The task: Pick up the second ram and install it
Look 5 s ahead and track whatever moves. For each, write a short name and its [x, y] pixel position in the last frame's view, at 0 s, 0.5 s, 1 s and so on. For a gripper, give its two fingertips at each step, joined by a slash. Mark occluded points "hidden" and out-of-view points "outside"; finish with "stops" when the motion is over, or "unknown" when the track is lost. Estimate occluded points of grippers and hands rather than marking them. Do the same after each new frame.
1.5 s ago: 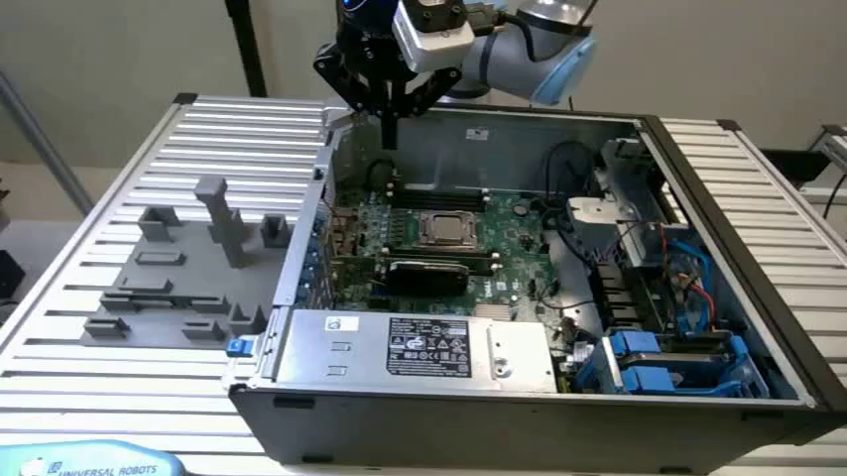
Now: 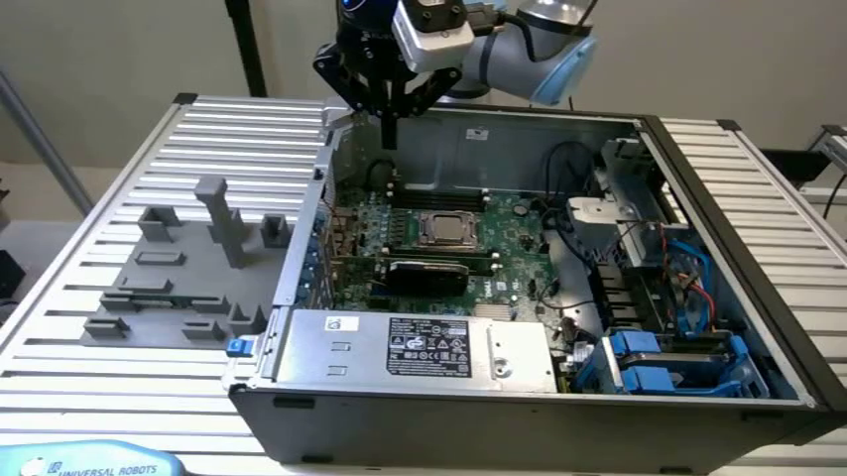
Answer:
gripper: [390, 144]/[390, 144] [369, 144]/[368, 144] [346, 143]/[345, 143] [323, 144]/[322, 144] [299, 145]/[299, 145] [275, 148]/[274, 148] [250, 152]/[249, 151] [225, 155]/[224, 155] [199, 161]/[199, 160] [175, 166]/[175, 166] [152, 172]/[152, 172]

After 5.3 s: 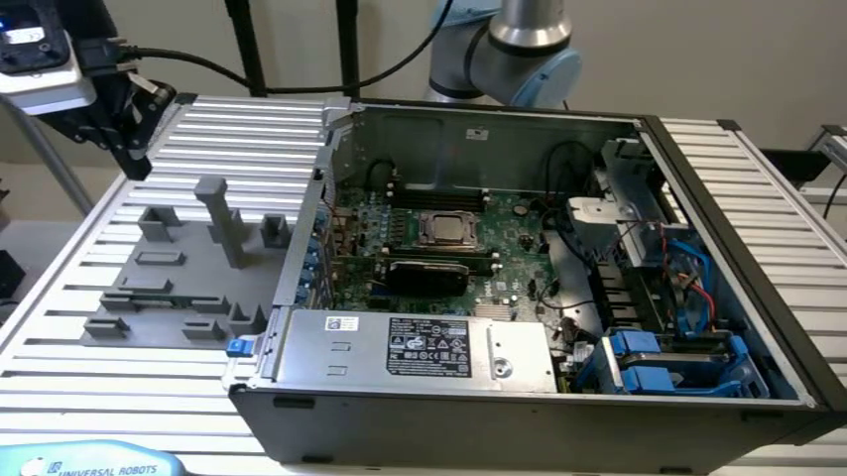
gripper: [139, 176]/[138, 176] [117, 182]/[117, 182] [109, 183]/[109, 183] [109, 183]/[108, 183] [109, 183]/[108, 183] [109, 183]/[109, 183] [111, 185]/[110, 185] [112, 188]/[111, 188] [113, 191]/[112, 191] stops

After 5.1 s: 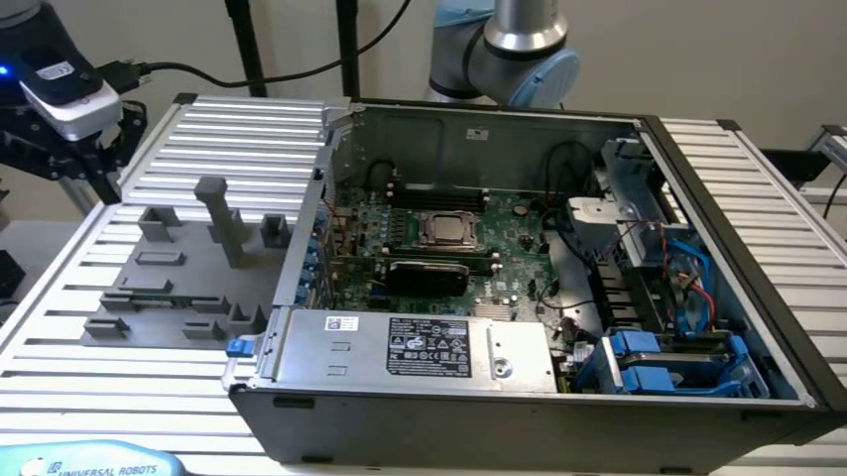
gripper: [115, 198]/[115, 198] [116, 201]/[116, 201] [117, 204]/[117, 204] [118, 207]/[117, 207] [119, 209]/[118, 210] [119, 212]/[119, 213] [120, 215]/[120, 216] [121, 218]/[121, 219] [122, 221]/[121, 222] stops

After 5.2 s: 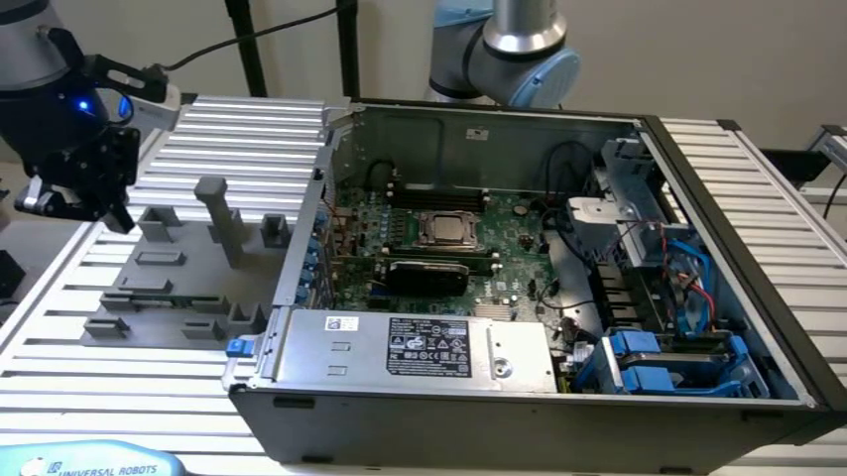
gripper: [124, 228]/[124, 228] [128, 230]/[128, 230] [132, 232]/[132, 233] [137, 238]/[137, 238] [146, 245]/[145, 245] [148, 253]/[148, 254] [150, 261]/[150, 261] [154, 266]/[153, 267] [161, 262]/[152, 281] [163, 267]/[155, 286] [165, 273]/[157, 292]

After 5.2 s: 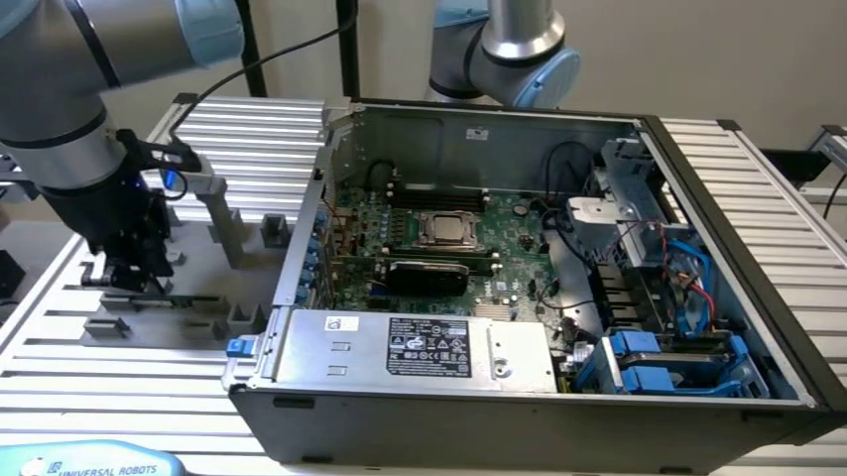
gripper: [166, 275]/[157, 294] [168, 281]/[159, 300] [170, 284]/[162, 303] [173, 287]/[165, 306] [175, 289]/[166, 308] [176, 290]/[167, 309] [175, 294]/[169, 307] stops

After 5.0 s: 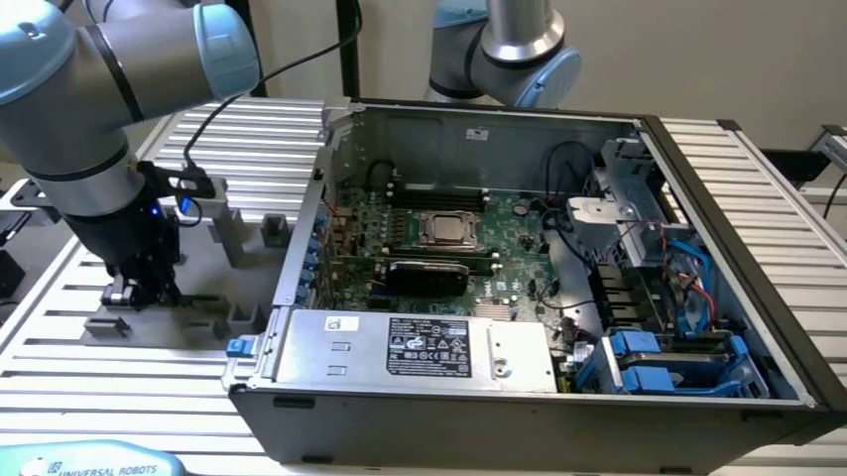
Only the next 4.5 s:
green RAM stick: [163, 301] [162, 300] [160, 296] [155, 287] [147, 275] [141, 261] [136, 247] [130, 232] [131, 218] [143, 202]
gripper: [173, 299]/[172, 302] [173, 299]/[172, 302] [170, 295]/[169, 297] [164, 285]/[163, 287] [156, 273]/[155, 275] [148, 260]/[147, 262] [140, 246]/[139, 249] [137, 231]/[136, 234] [141, 216]/[139, 218] [154, 200]/[153, 202]

